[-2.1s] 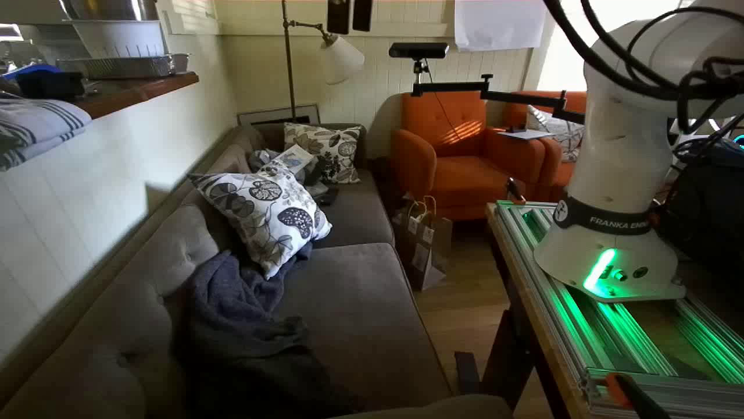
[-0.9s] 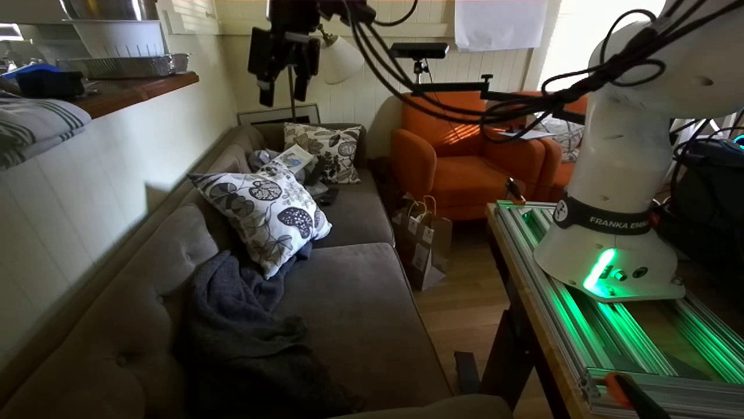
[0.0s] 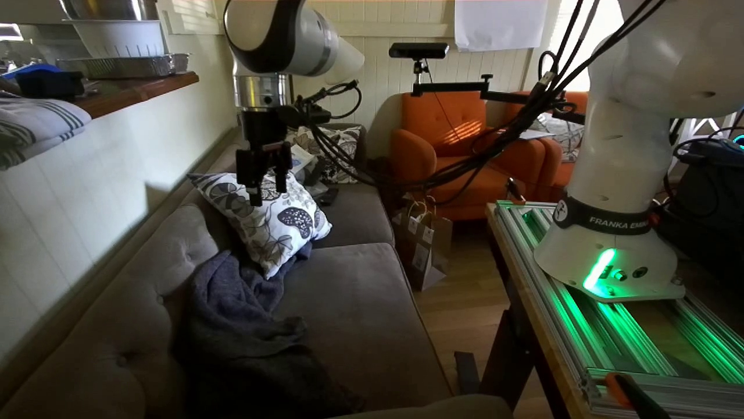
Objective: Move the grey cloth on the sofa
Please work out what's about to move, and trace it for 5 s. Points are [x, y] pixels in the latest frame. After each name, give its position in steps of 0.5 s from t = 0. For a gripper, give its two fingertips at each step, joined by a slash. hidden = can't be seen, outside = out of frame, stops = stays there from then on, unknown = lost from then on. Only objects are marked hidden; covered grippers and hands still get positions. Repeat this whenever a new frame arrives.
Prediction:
grey cloth: [251, 342] [251, 342] [251, 342] [251, 342] [251, 342] [251, 343] [251, 344] [251, 345] [235, 343] [194, 333] [164, 322]
gripper: [281, 192]/[258, 205] [284, 239]/[260, 256] [274, 289]/[252, 312] [274, 289]/[252, 312] [266, 314]/[246, 341] [258, 328]/[242, 355] [256, 341]/[244, 362] [246, 353]/[242, 360] [213, 352]/[212, 353] [83, 295]/[82, 297] outside

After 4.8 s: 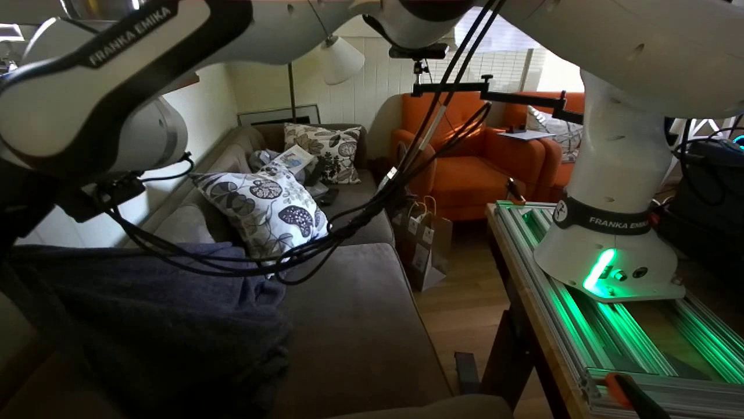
gripper: outside outside outside outside outside [6, 308]/[7, 310] [36, 310]/[37, 311] [12, 285]/[13, 287] outside outside outside

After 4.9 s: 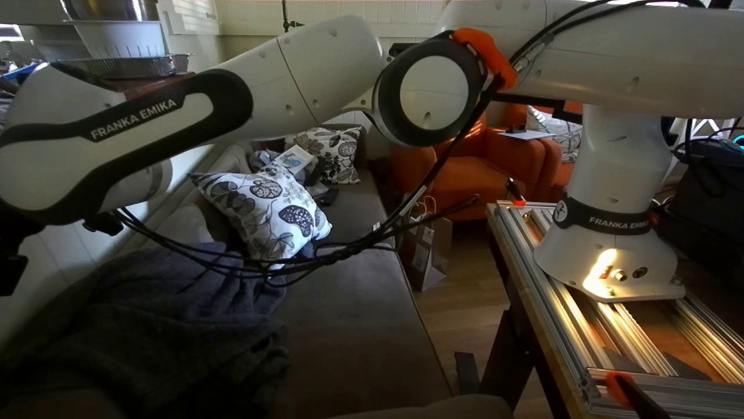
gripper: outside [28, 263]/[18, 297] [107, 233]/[83, 255] [146, 219]/[113, 235] [154, 222]/[119, 238] [212, 211]/[180, 221] [236, 209]/[208, 215] [215, 215]/[186, 219] [210, 223]/[179, 223] [228, 227]/[197, 232] [210, 229]/[173, 238]

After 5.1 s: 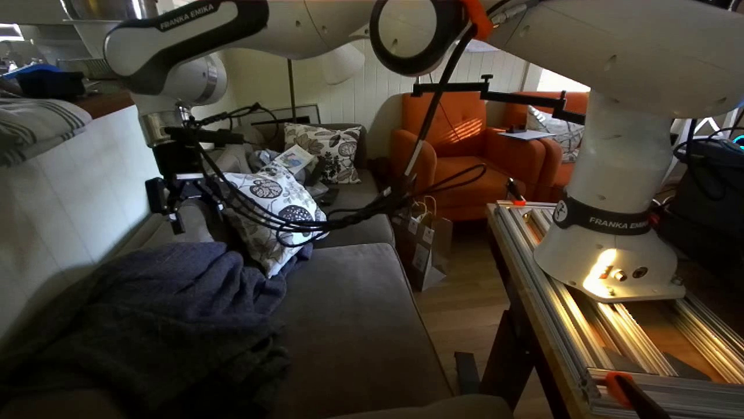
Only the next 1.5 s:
gripper: [219, 223]/[183, 233] [269, 187]/[245, 205] [278, 158]/[265, 183] [265, 128]/[261, 161]

